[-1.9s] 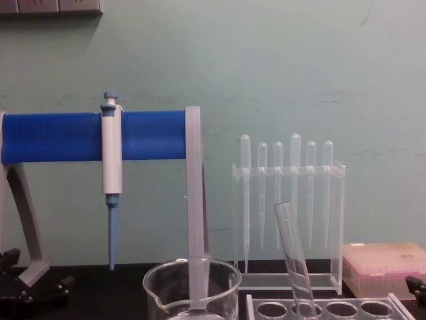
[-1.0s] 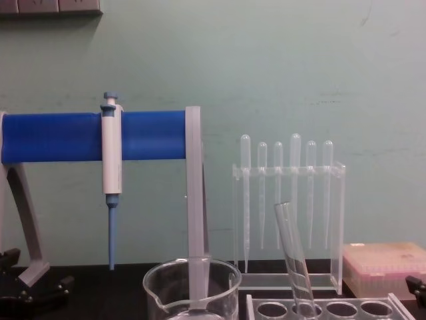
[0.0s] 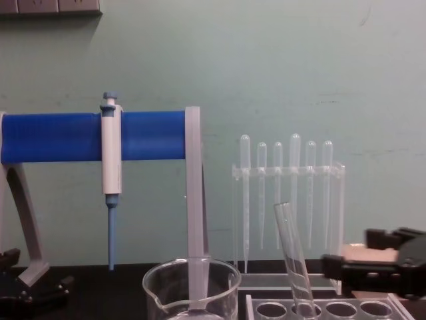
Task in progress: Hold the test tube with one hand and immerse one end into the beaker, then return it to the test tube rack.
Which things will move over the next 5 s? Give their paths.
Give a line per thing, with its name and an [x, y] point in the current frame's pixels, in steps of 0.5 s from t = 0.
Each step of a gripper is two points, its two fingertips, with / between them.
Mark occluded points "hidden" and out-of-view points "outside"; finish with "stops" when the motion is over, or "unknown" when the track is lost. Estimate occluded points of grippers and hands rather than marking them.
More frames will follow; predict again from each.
glass test tube: [301, 288] [301, 288] [301, 288] [303, 270] [307, 225] [308, 203] stops
robot's right gripper: [332, 268]/[372, 239] [263, 272]/[304, 243] [265, 267]/[292, 249] [285, 233]/[295, 229] [299, 156]/[310, 153] [298, 149]/[309, 146] stops

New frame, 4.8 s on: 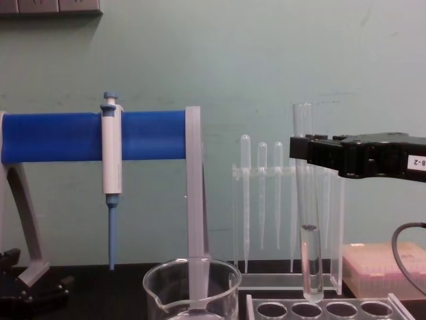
glass test tube: [308, 203] [308, 203] [308, 203] [308, 203] [308, 203] [287, 203] [235, 204] [192, 217] [191, 263] [192, 275] [192, 275]
robot's right gripper: [298, 149]/[309, 146] [298, 149]/[309, 146] [298, 149]/[309, 146] [298, 149]/[309, 146] [298, 149]/[309, 146] [297, 145]/[308, 142] [223, 101]/[235, 100] [179, 172]/[190, 169] [178, 222]/[190, 217] [181, 227]/[193, 221] [181, 226]/[192, 221]

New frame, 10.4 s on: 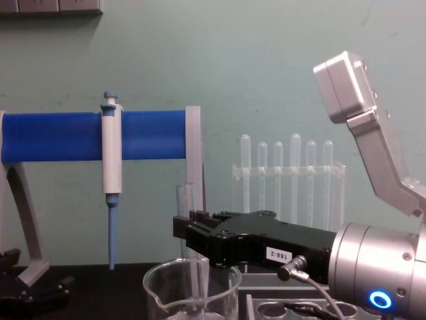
glass test tube: [192, 275] [192, 275] [192, 275] [192, 275] [192, 275] [192, 275] [192, 275] [192, 275] [192, 275] [192, 275] [201, 242]

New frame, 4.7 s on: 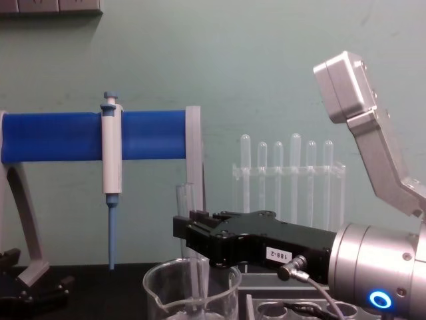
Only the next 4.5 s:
glass test tube: [192, 275] [207, 221] [221, 167] [236, 113] [272, 182] [300, 245] [295, 277] [296, 289] stops
robot's right gripper: [181, 226]/[192, 221] [181, 226]/[192, 221] [181, 172]/[193, 168] [231, 59]/[243, 57] [289, 152]/[301, 148] [285, 195]/[296, 190] [276, 237]/[286, 230] [273, 265]/[299, 245] [392, 249]/outside outside

